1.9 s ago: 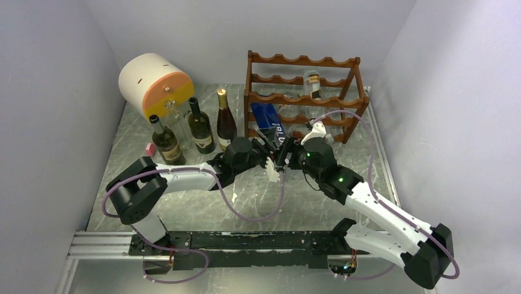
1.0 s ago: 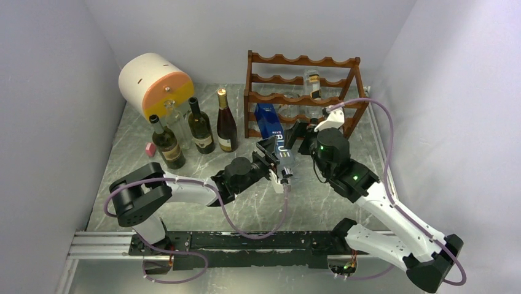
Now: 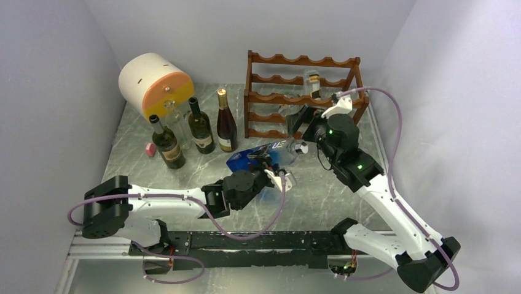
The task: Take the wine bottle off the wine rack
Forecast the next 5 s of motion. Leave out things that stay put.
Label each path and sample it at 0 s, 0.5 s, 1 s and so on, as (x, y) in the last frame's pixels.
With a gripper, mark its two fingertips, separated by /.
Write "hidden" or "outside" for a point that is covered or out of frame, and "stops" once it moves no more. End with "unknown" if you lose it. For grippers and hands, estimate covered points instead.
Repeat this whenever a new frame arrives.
blue square glass bottle: (262, 155) (239, 163) (210, 154) (196, 150) (191, 150) stops
robot's left gripper: (270, 145)/(278, 160) (236, 145)/(250, 157) (200, 139)/(217, 144) (183, 137)/(201, 139) (178, 138)/(200, 140) (175, 141)/(198, 141) (156, 146)/(176, 147) (170, 116)/(196, 132) (248, 126)/(253, 152) (249, 135)/(254, 160) (249, 134)/(255, 159)
robot's right gripper: (288, 116)/(312, 120) (274, 111)/(297, 109) (267, 117)/(289, 114) (267, 121)/(290, 118) (267, 122)/(289, 118) (267, 123)/(290, 120) (284, 127)/(308, 127) (317, 126)/(334, 136) (308, 123)/(317, 130) (308, 122)/(313, 125) (309, 123)/(313, 126)

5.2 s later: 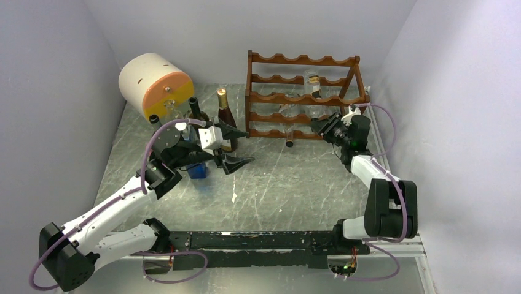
clear square bottle with black and gold label: (313, 92) (310, 95) (309, 97) (313, 108) (316, 117) (318, 123) (318, 124) (317, 124) (316, 125) (315, 124) (312, 127)
robot's left gripper: (249, 134)/(255, 158) (248, 133)/(255, 157) (253, 137)/(260, 161) (283, 152)/(285, 180) (306, 138)/(306, 162) (310, 118)/(311, 140) (313, 120)/(317, 141) (314, 121)/(321, 141) (315, 117)/(323, 136) (317, 117)/(322, 131) (309, 119)/(315, 133)
robot's right gripper: (310, 123)/(314, 126) (314, 124)/(318, 127) (315, 129)/(319, 132) (315, 137)/(320, 140) (316, 143)/(321, 145) (316, 146)/(321, 148) (315, 143)/(320, 146) (315, 141)/(319, 144) (315, 140)/(318, 144) (316, 138)/(320, 142) (315, 124)/(330, 129)

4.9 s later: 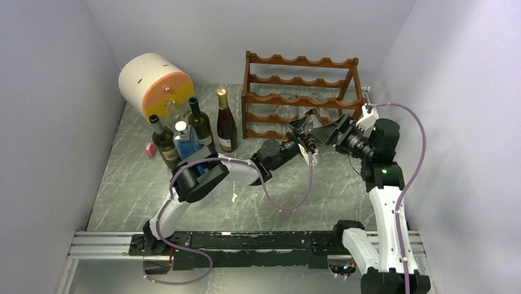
clear square bottle with black and gold label: (313, 126) (309, 130) (309, 137) (301, 144) (282, 151) (258, 156) (234, 155) (224, 155) (222, 158) stops
robot's left gripper: (311, 118)/(317, 133) (310, 123)/(317, 137) (309, 129)/(318, 142) (304, 137)/(313, 151) (292, 138)/(305, 154) (259, 145)/(275, 159) (222, 147)/(239, 155) (218, 143)/(235, 151) (214, 145)/(235, 154) (211, 140)/(234, 150) (182, 129)/(208, 136)
robot's right gripper: (313, 130)/(324, 136) (319, 119)/(336, 124) (319, 116)/(336, 123) (319, 117)/(335, 124) (319, 118)/(335, 124) (309, 121)/(324, 126) (280, 133)/(295, 135) (281, 131)/(296, 133) (281, 132)/(297, 134) (283, 134)/(299, 135) (294, 127)/(315, 127)

